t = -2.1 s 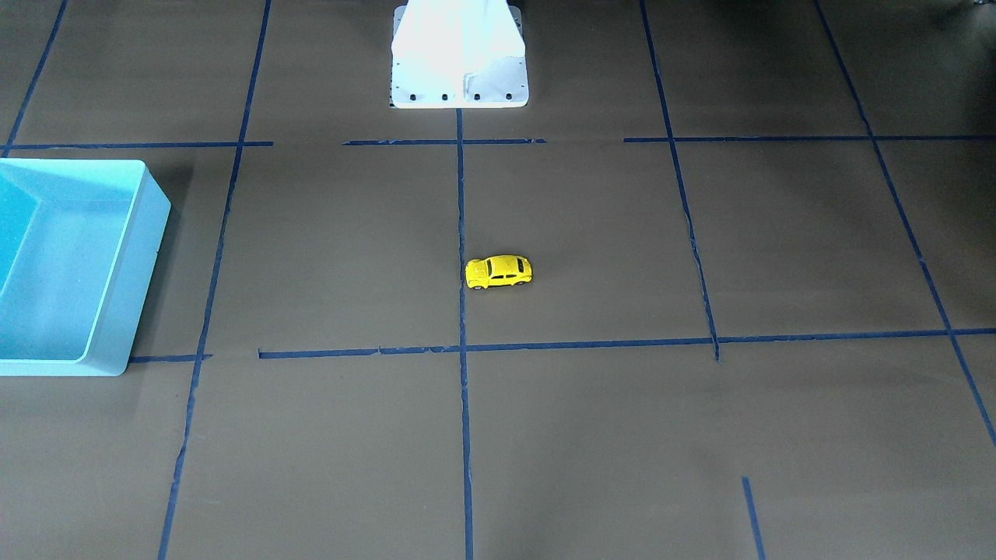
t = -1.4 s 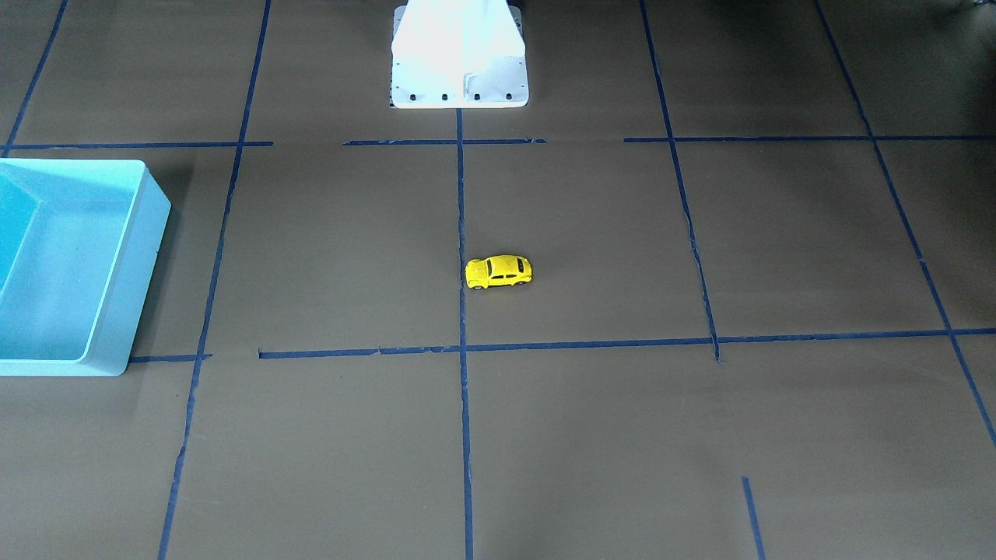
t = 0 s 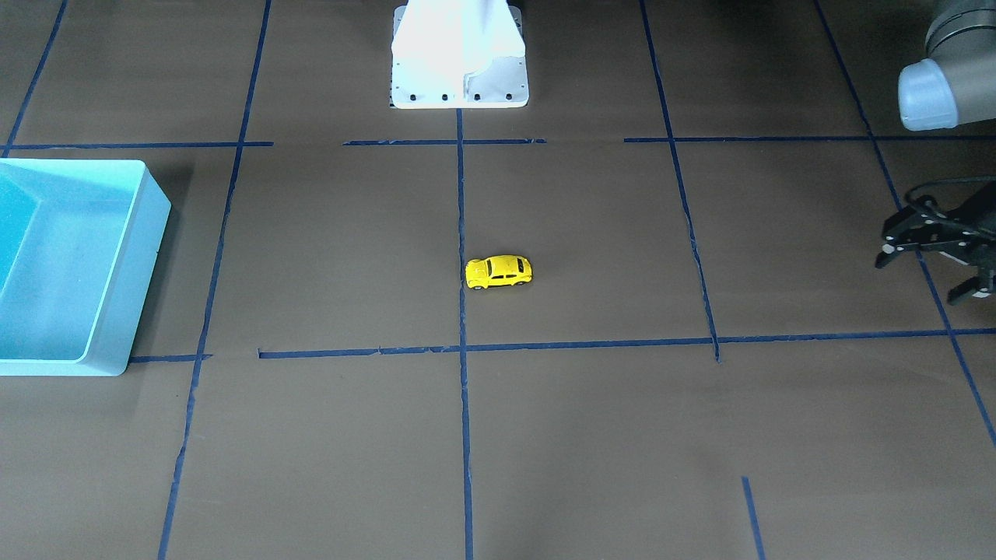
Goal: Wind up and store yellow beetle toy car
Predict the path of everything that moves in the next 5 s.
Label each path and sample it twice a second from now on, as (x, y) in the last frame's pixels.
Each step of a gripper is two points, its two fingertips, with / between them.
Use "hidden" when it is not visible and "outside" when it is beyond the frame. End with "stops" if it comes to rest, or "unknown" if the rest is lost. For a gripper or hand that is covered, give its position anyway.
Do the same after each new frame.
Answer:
yellow beetle toy car: (500, 272) (500, 272) (500, 272) (500, 272) (500, 272) (500, 272) (500, 272) (500, 272) (492, 270) (482, 268) (472, 266)
robot's left gripper: (946, 298)/(879, 264) (745, 300)/(697, 253) (556, 265)/(529, 210) (456, 251)/(441, 194) (448, 268)/(447, 214) (473, 277)/(478, 227) (482, 290)/(487, 243) (485, 300)/(486, 253) (483, 298)/(483, 252) (477, 287)/(478, 255) (448, 282)/(449, 255)

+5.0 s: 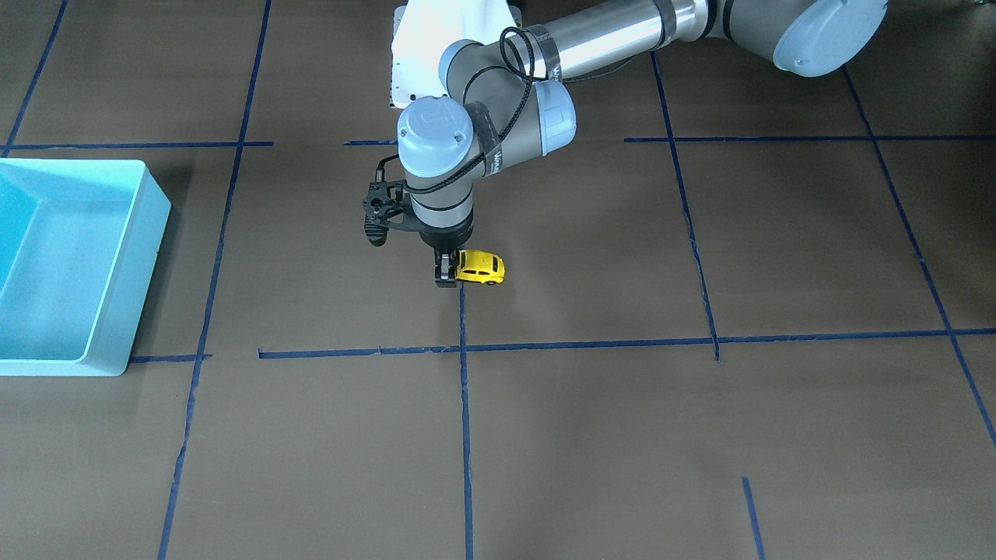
yellow beetle toy car: (473, 266) (447, 268) (448, 271) (449, 275) (450, 280) (455, 282) (461, 284) (471, 287) (481, 290) (497, 292) (520, 292)
robot's left gripper: (450, 282)/(451, 255) (425, 282)/(427, 255) (424, 290)/(427, 263) (426, 291)/(429, 265) (428, 293)/(430, 266) (433, 296)/(435, 269) (438, 298)/(439, 271) (445, 301)/(446, 275) (458, 307)/(458, 281) (475, 307)/(475, 281) (500, 309)/(498, 283)

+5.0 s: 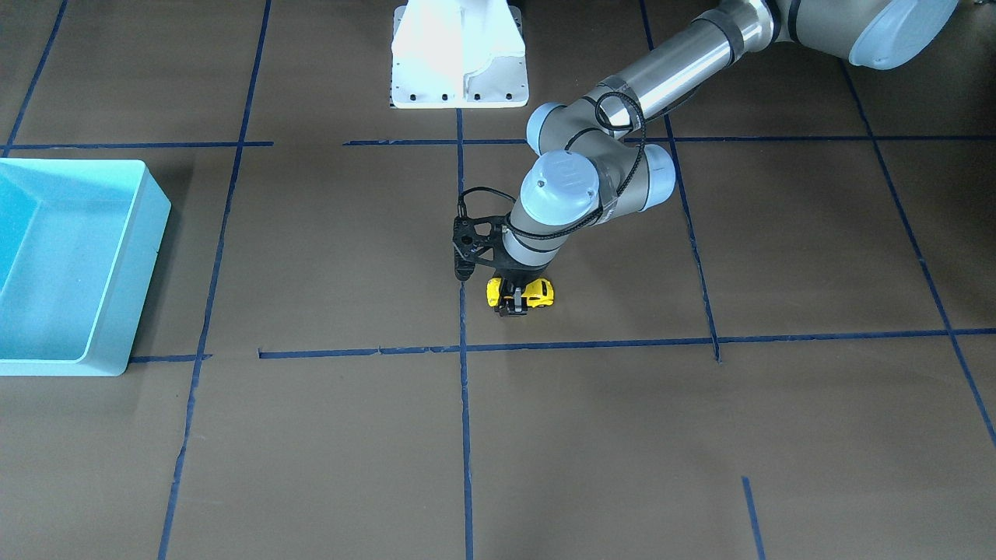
yellow beetle toy car: (520, 292) (532, 291) (544, 290) (556, 289) (412, 296) (253, 302) (211, 307) (190, 310) stops
robot's left gripper: (499, 309)/(497, 282) (516, 309)/(514, 282) (530, 307)/(527, 280) (536, 306)/(534, 279) (538, 314)/(535, 265) (538, 314)/(535, 265) (538, 314)/(535, 265) (563, 325)/(555, 275) (643, 338)/(620, 287) (719, 341)/(683, 292) (799, 357)/(750, 310)

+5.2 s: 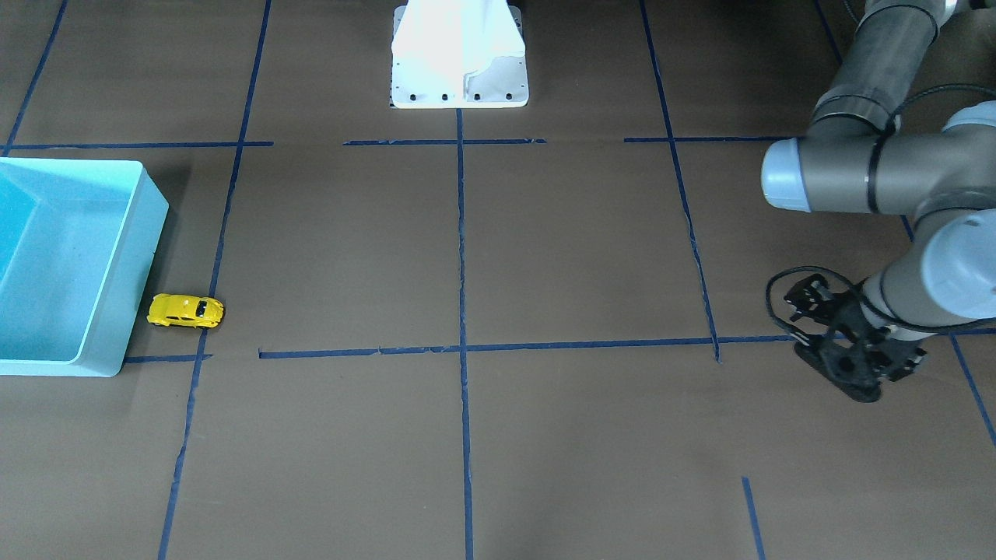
robot's left gripper: (852, 361)/(796, 317) outside/(971, 304) outside outside outside stops
robot's right gripper: outside outside outside outside (71, 234)/(9, 290) (116, 245)/(78, 305) (141, 270)/(114, 329) (173, 265)/(154, 322) (185, 265)/(167, 320) (192, 266)/(176, 320) (195, 272)/(180, 324)

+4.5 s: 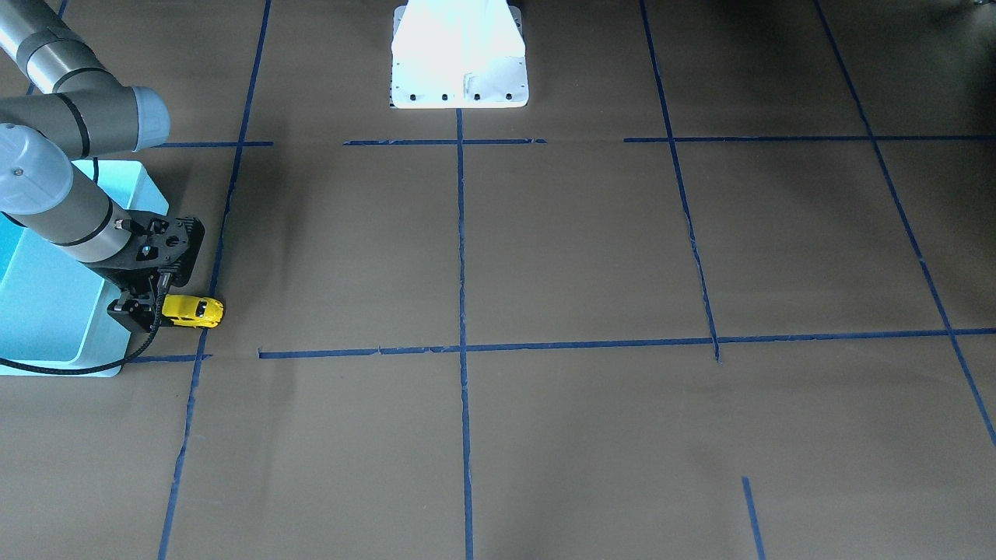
yellow beetle toy car: (185, 311) (185, 311) (185, 311) (188, 308) (192, 305) (186, 295) (141, 262) (95, 229) (53, 202) (34, 229) (29, 249)
robot's right gripper: (192, 266)/(175, 320) (195, 271)/(180, 323) (195, 282)/(181, 333) (200, 280)/(186, 331) (202, 289)/(193, 322) (208, 285)/(201, 311) (213, 246)/(205, 274) (152, 202)/(140, 230) (62, 187)/(49, 215) (35, 206)/(23, 232) (39, 244)/(27, 269)

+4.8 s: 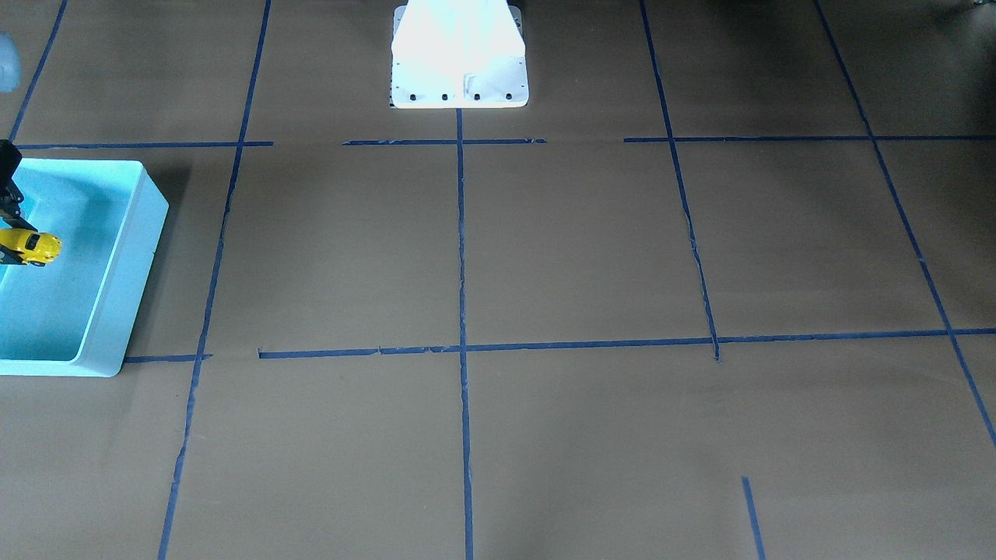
yellow beetle toy car: (22, 246) (42, 254) (61, 262) (77, 267) stops
robot's right gripper: (36, 231)/(25, 257) (54, 258)/(42, 283) (84, 256)/(75, 281) (89, 255)/(80, 280) (91, 248)/(83, 273) (92, 247)/(83, 273) (90, 233)/(73, 282) (73, 229)/(53, 281) outside outside outside

